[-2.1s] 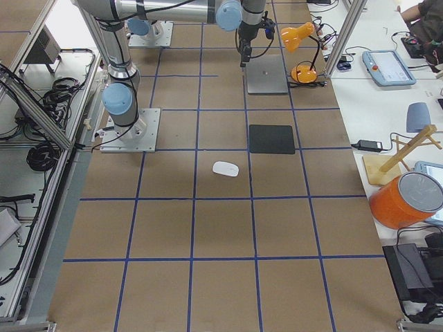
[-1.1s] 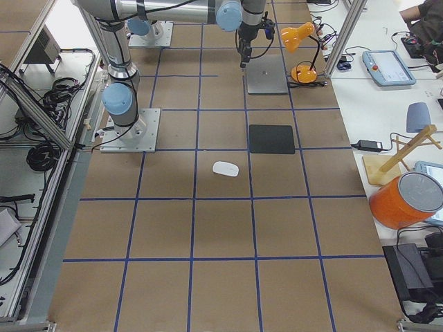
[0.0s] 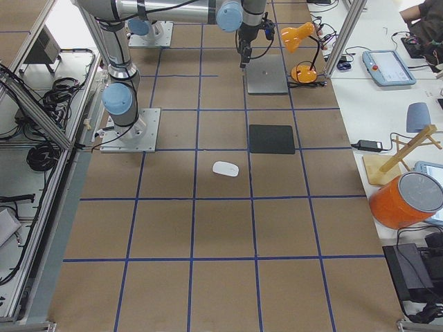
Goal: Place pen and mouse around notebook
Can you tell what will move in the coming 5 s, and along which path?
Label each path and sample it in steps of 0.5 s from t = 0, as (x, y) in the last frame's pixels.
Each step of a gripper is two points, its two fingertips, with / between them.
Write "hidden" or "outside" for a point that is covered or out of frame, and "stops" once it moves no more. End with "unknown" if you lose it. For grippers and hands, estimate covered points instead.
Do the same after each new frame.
white computer mouse: (226, 169) (226, 169) (226, 169) (226, 169) (226, 169) (226, 169) (226, 169) (229, 165) (232, 162) (238, 157) (250, 148)
right gripper: (242, 68)/(243, 63) (242, 75)/(243, 69) (242, 82)/(243, 76) (235, 113)/(237, 106) (228, 146)/(230, 138) (226, 160)/(228, 151) (224, 174)/(226, 165) (228, 171)/(230, 162) (231, 168)/(233, 159) (237, 164)/(238, 155) (251, 155)/(252, 146)
left gripper: outside outside outside outside outside outside (219, 8)/(219, 13) (219, 10)/(219, 14) (219, 11)/(219, 15) (221, 12)/(221, 16) (227, 14)/(227, 17)

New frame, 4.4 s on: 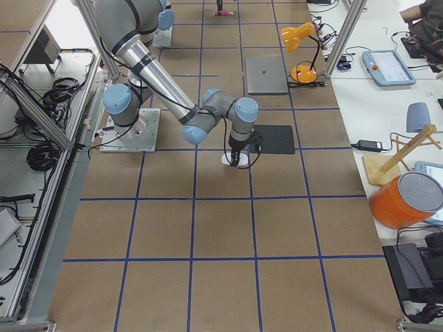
white computer mouse: (235, 159) (247, 150) (260, 142) (273, 133) stops
pink pen: (224, 13) (229, 15) (235, 17) (241, 19) (233, 33) (226, 47) (224, 61) (226, 70) (225, 72) stops
right gripper: (234, 166)/(235, 157) (248, 157)/(248, 148) (262, 148)/(262, 140) (275, 139)/(275, 131) (269, 120)/(269, 112) (262, 100)/(264, 93) (251, 80)/(253, 74) (243, 67)/(245, 61) (246, 65)/(247, 59) (248, 62)/(249, 56) (250, 61)/(251, 55)
left gripper: (219, 12)/(219, 15) (225, 14)/(225, 17) (231, 15)/(231, 19) (237, 17)/(237, 21) (230, 31)/(232, 34) (223, 45)/(228, 47) (221, 59)/(227, 61) (223, 69)/(229, 69) (223, 71)/(228, 71) (222, 73)/(228, 74) (221, 68)/(228, 71)

